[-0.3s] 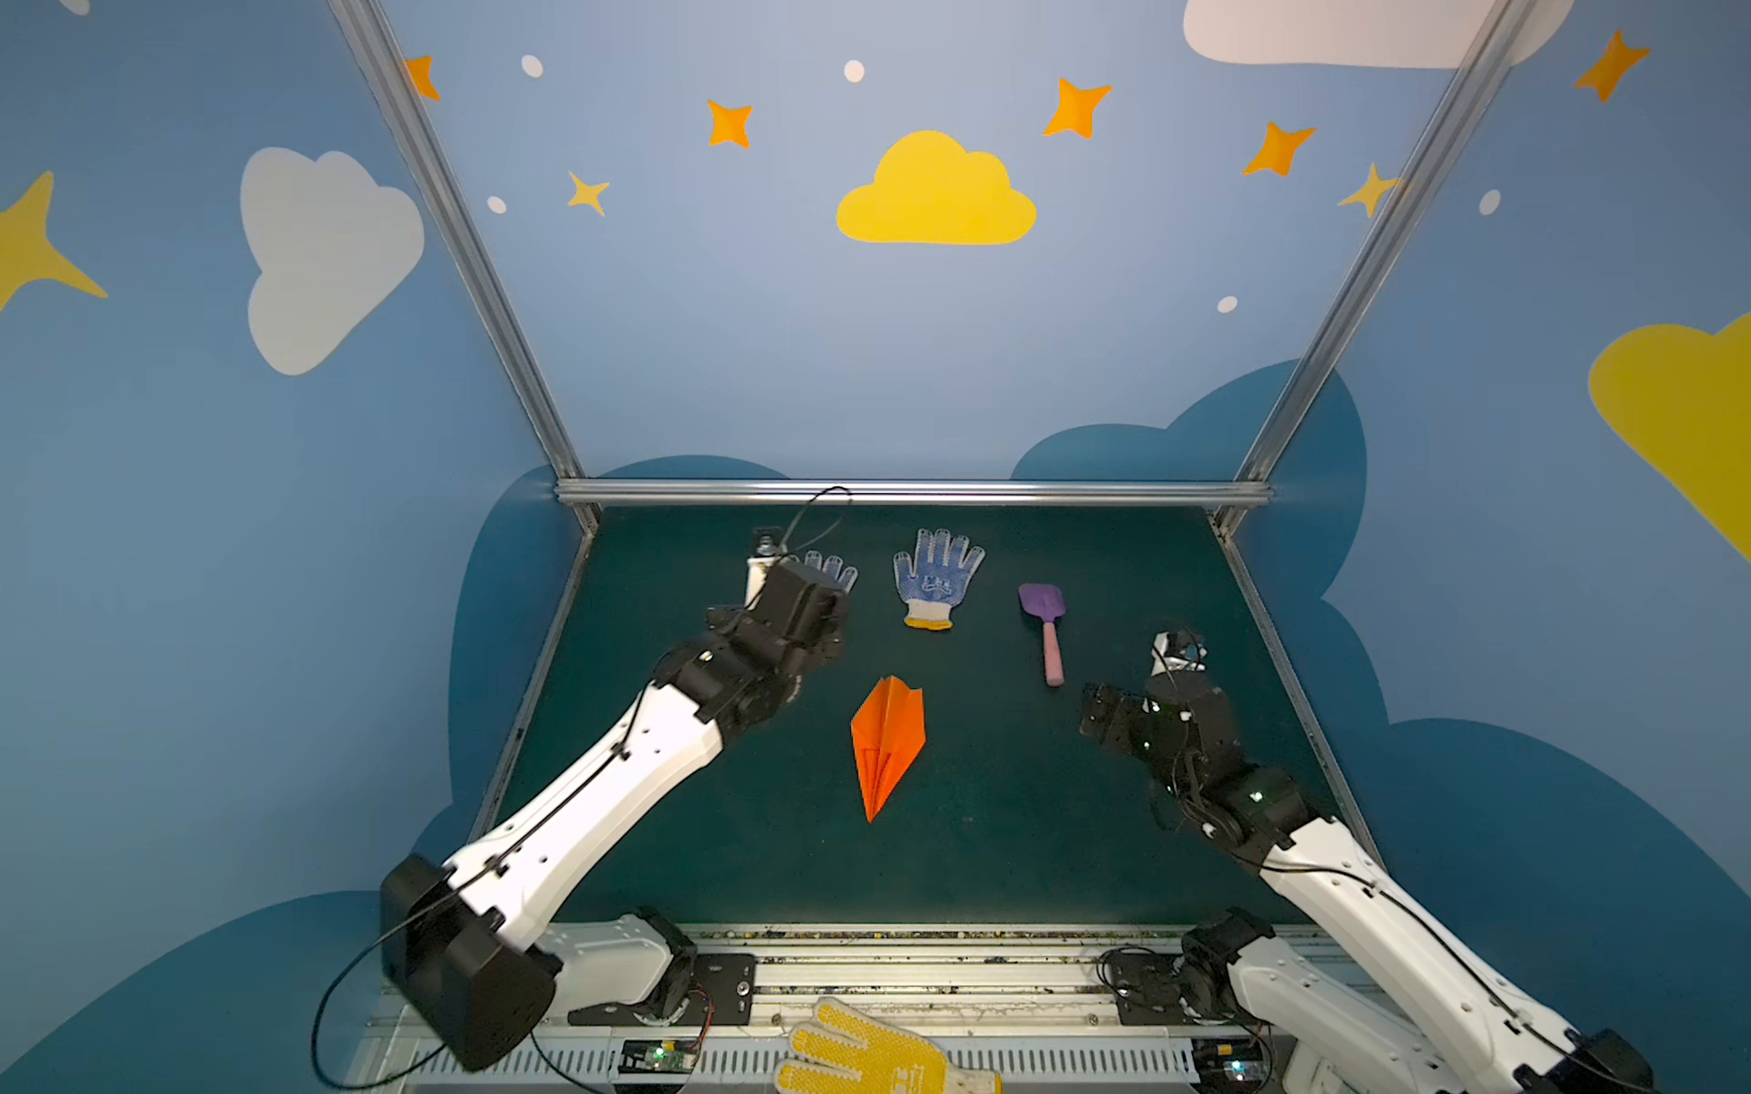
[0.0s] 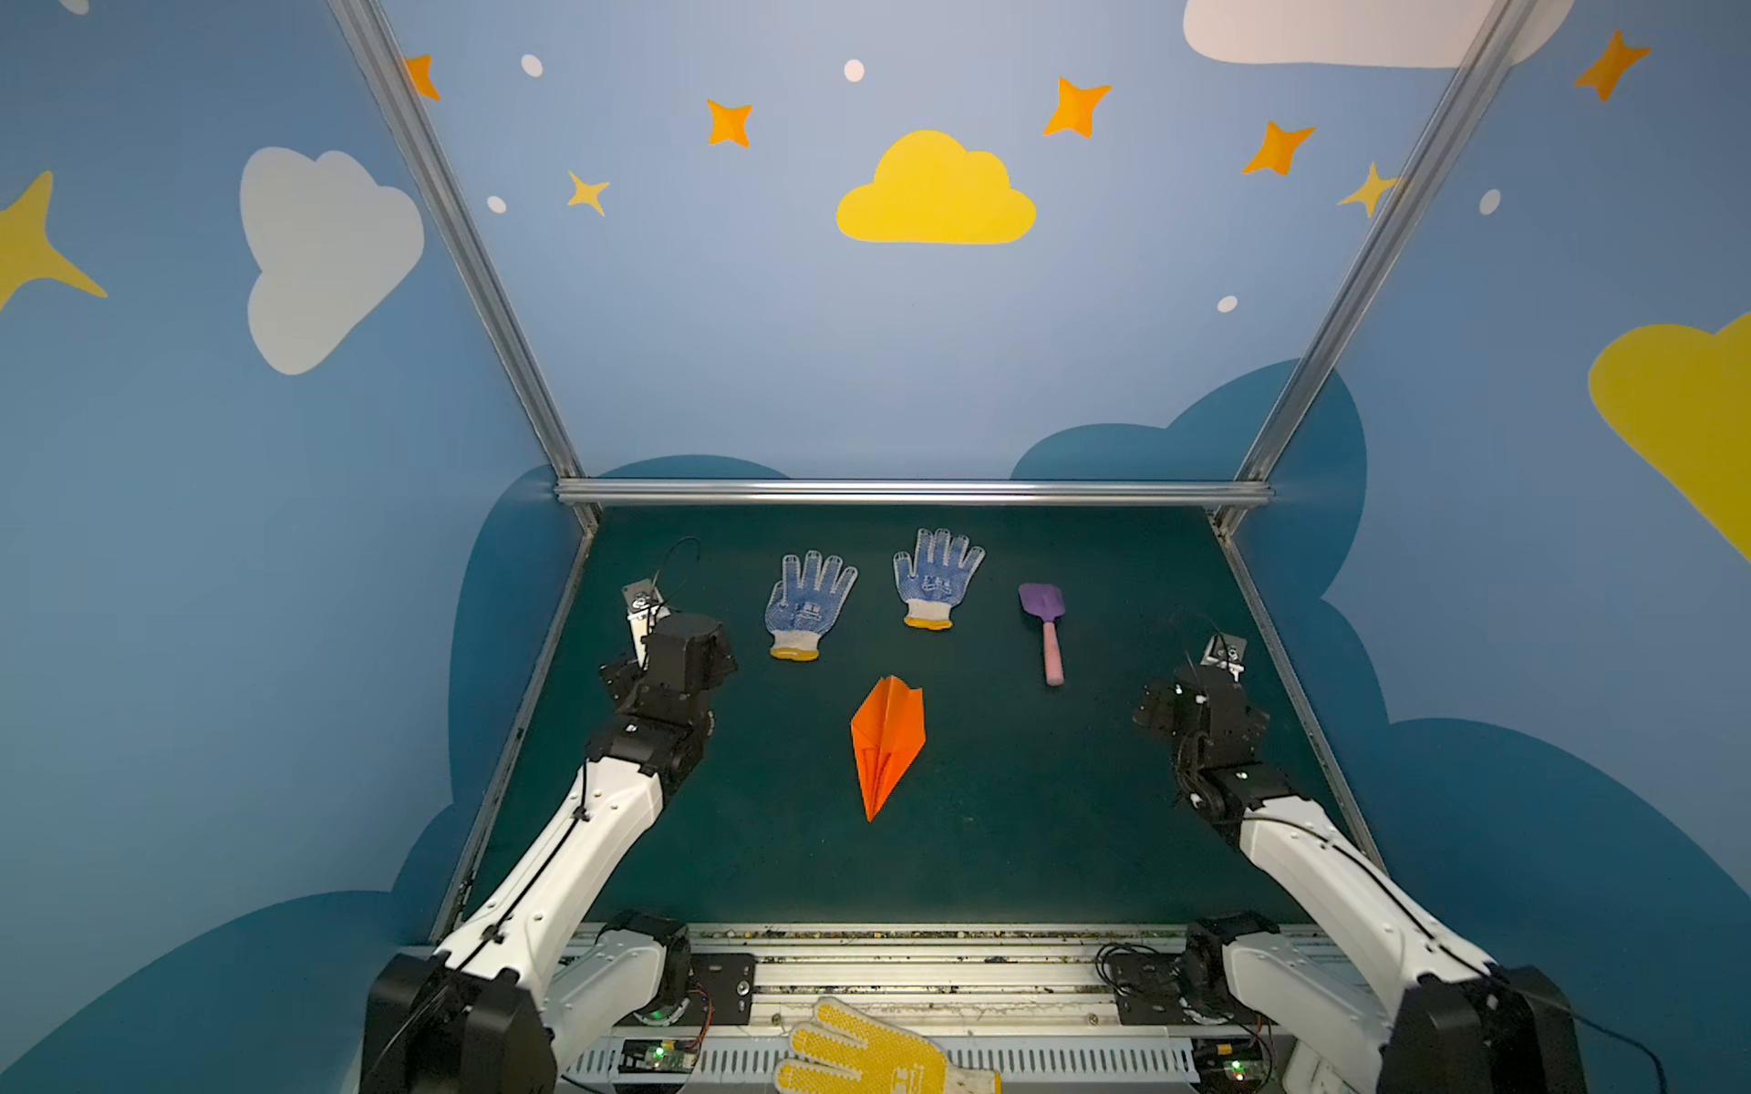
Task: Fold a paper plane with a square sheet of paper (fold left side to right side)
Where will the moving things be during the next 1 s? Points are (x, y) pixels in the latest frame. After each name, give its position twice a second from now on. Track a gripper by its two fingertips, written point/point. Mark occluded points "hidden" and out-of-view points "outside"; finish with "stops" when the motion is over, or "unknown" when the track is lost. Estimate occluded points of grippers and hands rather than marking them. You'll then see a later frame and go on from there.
robot's left gripper: (631, 649)/(706, 629) (636, 691)/(701, 673) (668, 666)/(731, 660)
robot's right gripper: (1163, 684)/(1235, 707) (1138, 676)/(1205, 687) (1113, 657)/(1175, 660)

